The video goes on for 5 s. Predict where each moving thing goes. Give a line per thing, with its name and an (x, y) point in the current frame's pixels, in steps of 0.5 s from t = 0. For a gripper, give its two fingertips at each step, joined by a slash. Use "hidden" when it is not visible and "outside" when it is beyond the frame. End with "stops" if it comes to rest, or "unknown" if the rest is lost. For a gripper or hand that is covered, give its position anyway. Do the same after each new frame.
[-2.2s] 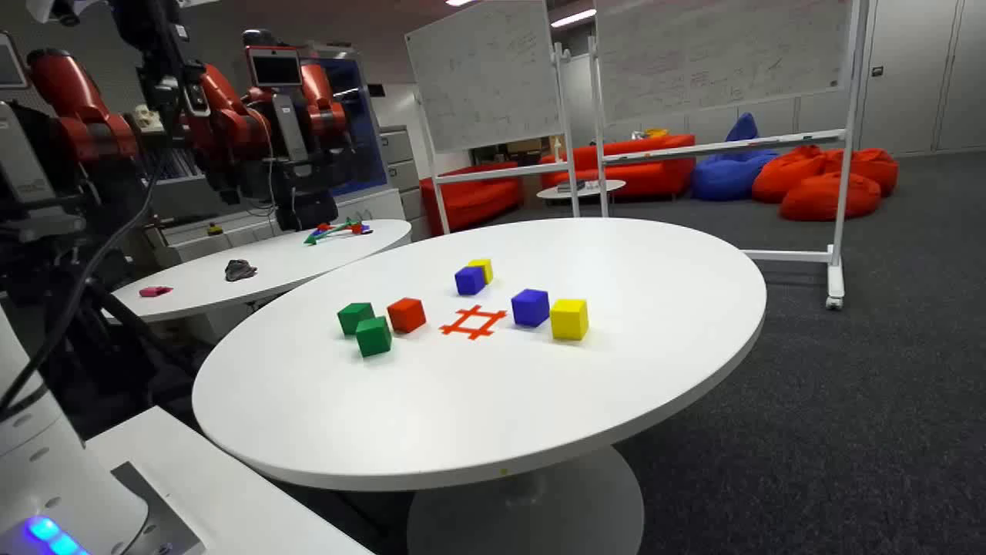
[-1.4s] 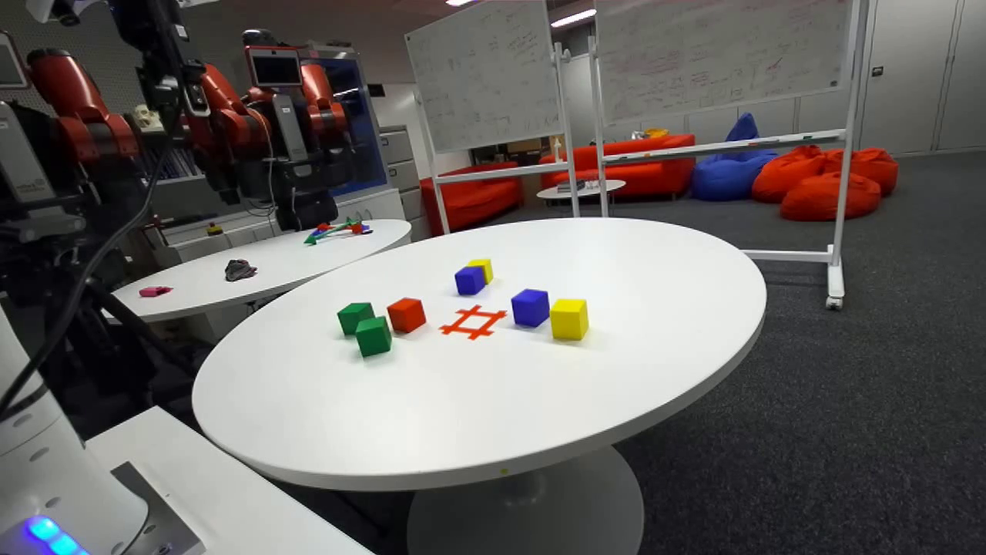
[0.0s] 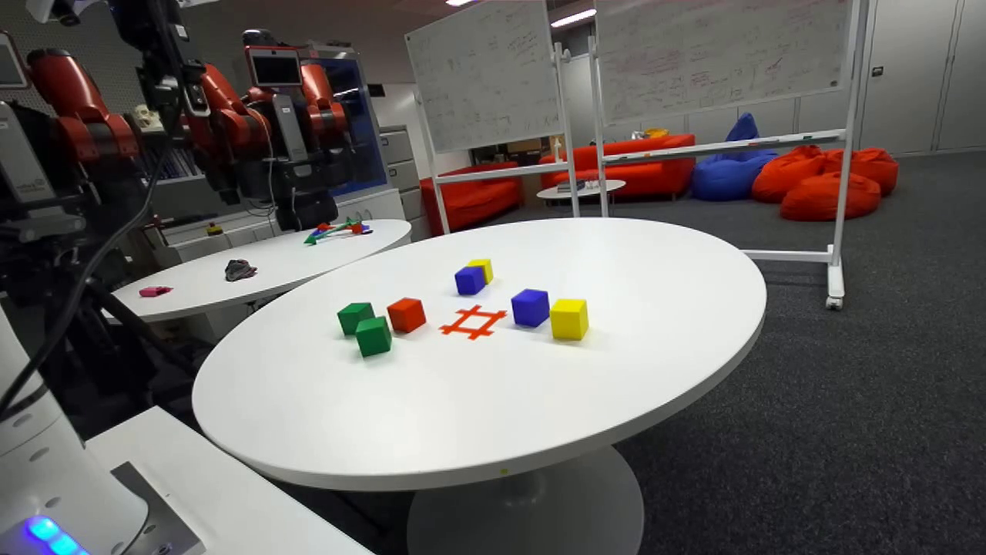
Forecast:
gripper: (206, 114)/(182, 135) (210, 115)/(187, 135) (240, 119)/(215, 136) (262, 114)/(235, 131) (270, 104)/(243, 121) (278, 106)/(250, 123) (269, 106)/(243, 123) (262, 132)/(239, 148) (298, 155)/(276, 168) (339, 158)/(317, 169) (351, 164)/(330, 174)

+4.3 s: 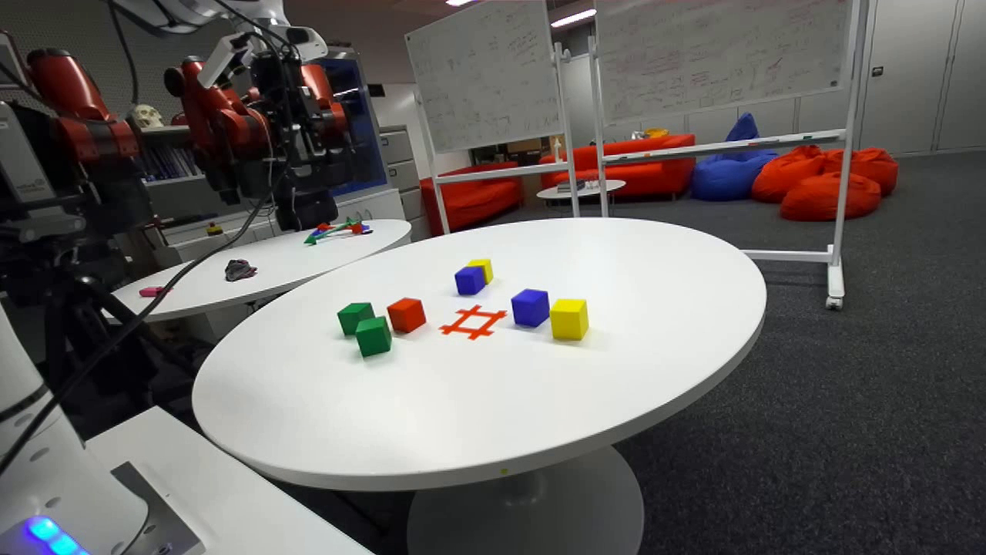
gripper: (322, 154)/(300, 166) (351, 163)/(330, 173) (352, 165)/(331, 175) (375, 189)/(354, 197) (410, 210)/(390, 217) (416, 211)/(396, 219) (432, 209)/(410, 218) (468, 209)/(442, 221) (471, 212)/(446, 224) (473, 211)/(448, 222) (485, 221)/(459, 233)

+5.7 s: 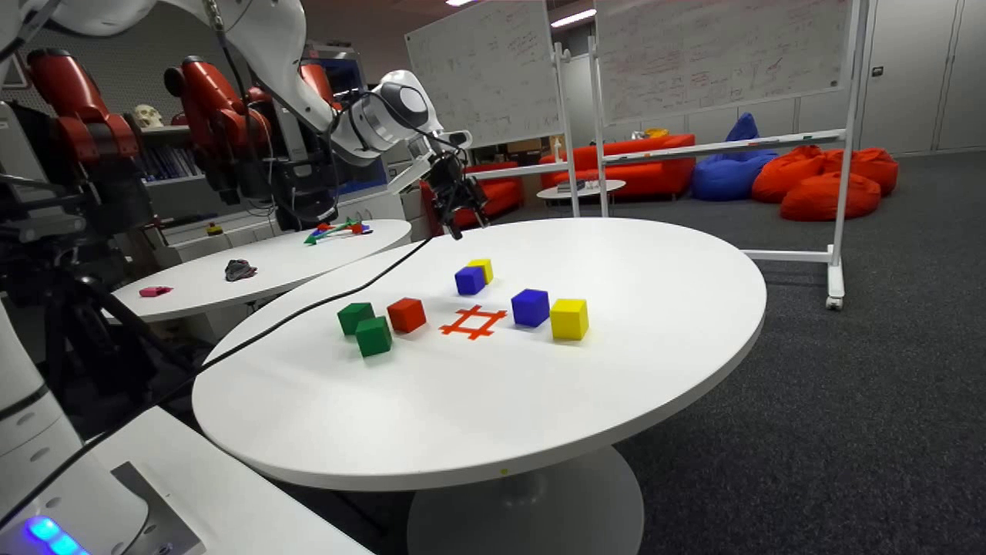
gripper: (487, 227)/(462, 238) (487, 229)/(461, 240) (485, 225)/(460, 237) (476, 220)/(451, 231) (481, 214)/(456, 226) (481, 209)/(456, 221) (483, 212)/(458, 224) (485, 212)/(460, 225) (491, 223)/(466, 235) (497, 234)/(472, 246) (501, 242)/(476, 255)

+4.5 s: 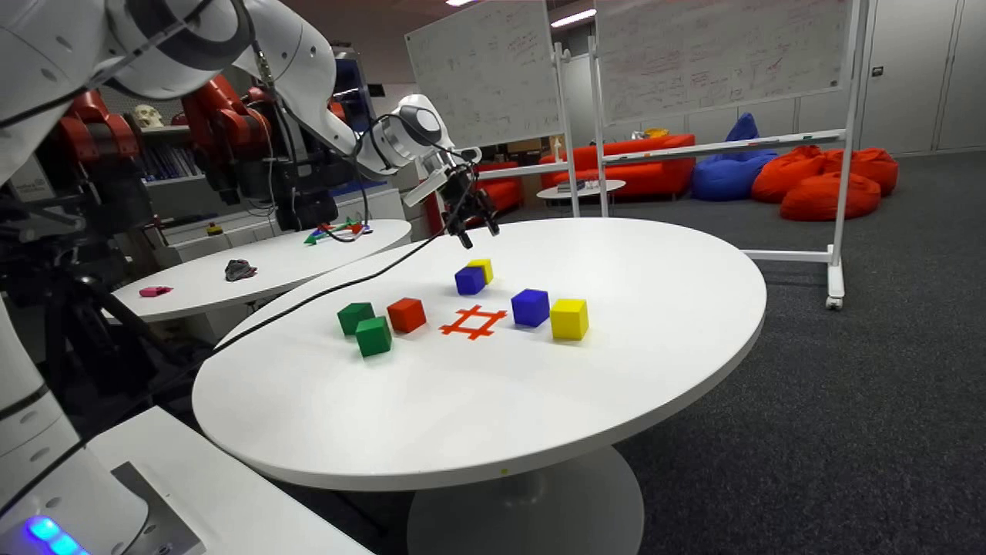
gripper: (497, 235)/(472, 247) (501, 243)/(476, 255) (501, 242)/(476, 254) (496, 244)/(472, 256) (476, 248)/(455, 259) (463, 251)/(443, 261) (459, 272)/(439, 283) (456, 279)/(436, 290) (447, 285)/(427, 296) (431, 288)/(412, 300) (431, 289)/(411, 301)

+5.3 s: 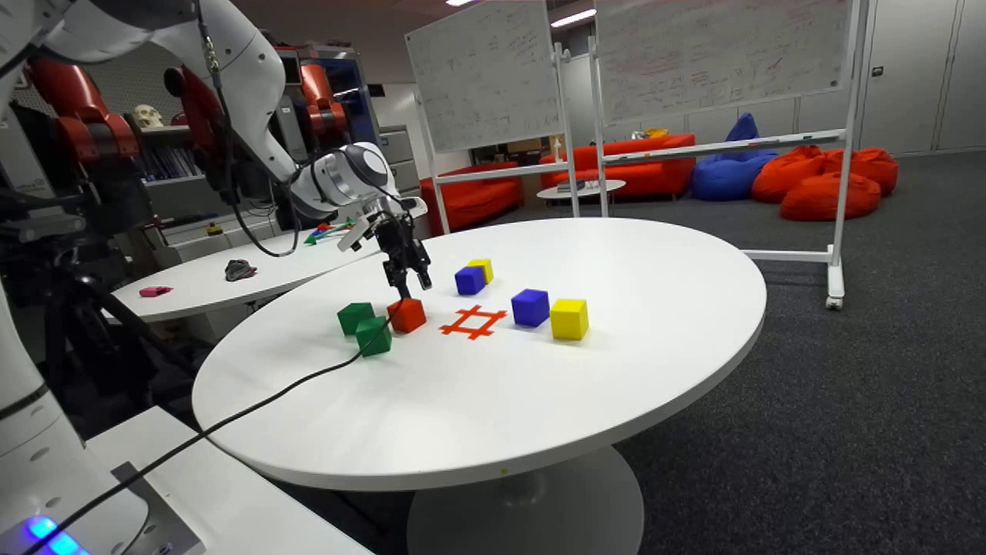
gripper: (429, 289)/(410, 300) (425, 284)/(405, 296) (421, 270)/(403, 283) (420, 268)/(402, 282) (420, 272)/(401, 285) (422, 273)/(404, 286) (429, 277)/(411, 289) (430, 278)/(412, 291) (431, 287)/(413, 299) (434, 297)/(416, 310) (432, 297)/(414, 309)

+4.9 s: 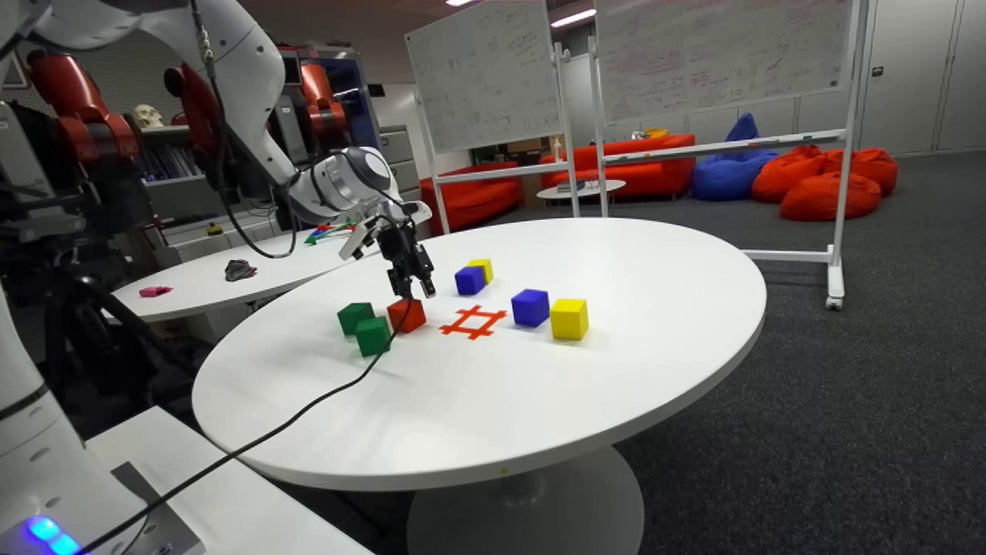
gripper: (433, 297)/(415, 309) (422, 301)/(405, 313) (416, 305)/(400, 318) (415, 306)/(399, 319) (418, 307)/(402, 319) (430, 308)/(415, 321) (447, 310)/(432, 321) (447, 310)/(432, 321) (444, 309)/(428, 320) stops

